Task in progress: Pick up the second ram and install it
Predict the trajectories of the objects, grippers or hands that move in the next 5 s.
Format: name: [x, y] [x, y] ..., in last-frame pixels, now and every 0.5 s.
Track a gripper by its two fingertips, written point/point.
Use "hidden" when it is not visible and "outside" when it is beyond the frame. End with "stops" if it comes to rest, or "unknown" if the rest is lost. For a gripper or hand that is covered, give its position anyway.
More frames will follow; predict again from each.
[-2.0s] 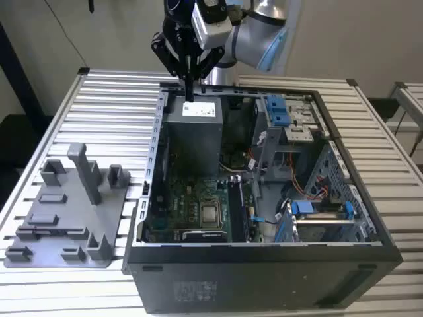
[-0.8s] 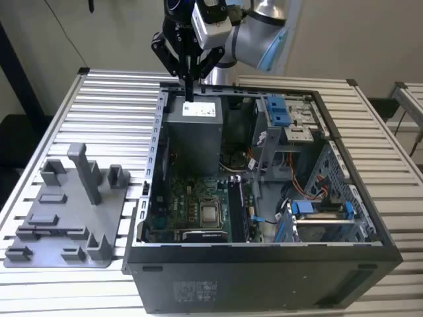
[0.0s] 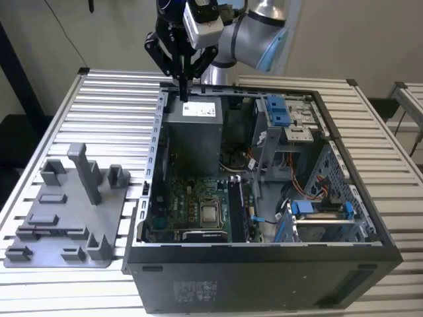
black two-finger gripper: [181, 100]/[186, 101] [176, 100]/[181, 101] [171, 100]/[175, 101] [165, 100]/[169, 101] [158, 100]/[163, 101] [153, 100]/[157, 101] [146, 100]/[151, 101] [138, 100]/[143, 101] [132, 100]/[136, 100] [124, 100]/[129, 100] [117, 100]/[122, 100]

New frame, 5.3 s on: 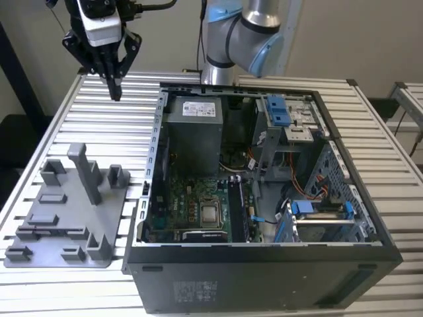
black two-finger gripper: [113, 100]/[118, 100] [106, 99]/[110, 100] [98, 99]/[102, 100] [90, 99]/[95, 100] [83, 99]/[88, 100] [75, 99]/[80, 100] [69, 98]/[73, 100] [62, 98]/[66, 100] [55, 98]/[60, 100] [49, 98]/[53, 99] [42, 98]/[47, 99]

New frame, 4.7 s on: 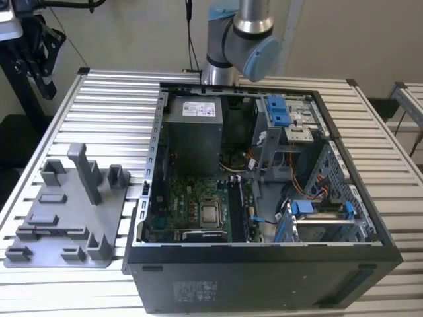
black two-finger gripper: [46, 98]/[51, 99] [40, 98]/[44, 99] [33, 98]/[38, 99] [26, 98]/[31, 99] [25, 99]/[30, 101] [21, 106]/[26, 107] [15, 116]/[20, 117] [10, 129]/[15, 130] [11, 138]/[15, 140] [13, 145]/[18, 146] [12, 147]/[17, 149]

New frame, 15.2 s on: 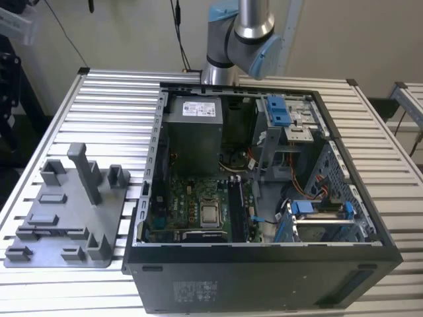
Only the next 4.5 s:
black two-finger gripper: [11, 152]/[14, 149] [12, 152]/[15, 148] [13, 151]/[15, 148] [13, 151]/[15, 148] [11, 152]/[15, 147] [2, 157]/[19, 137] [1, 157]/[20, 135] [1, 157]/[20, 135] [0, 158]/[20, 136] [0, 160]/[18, 138]

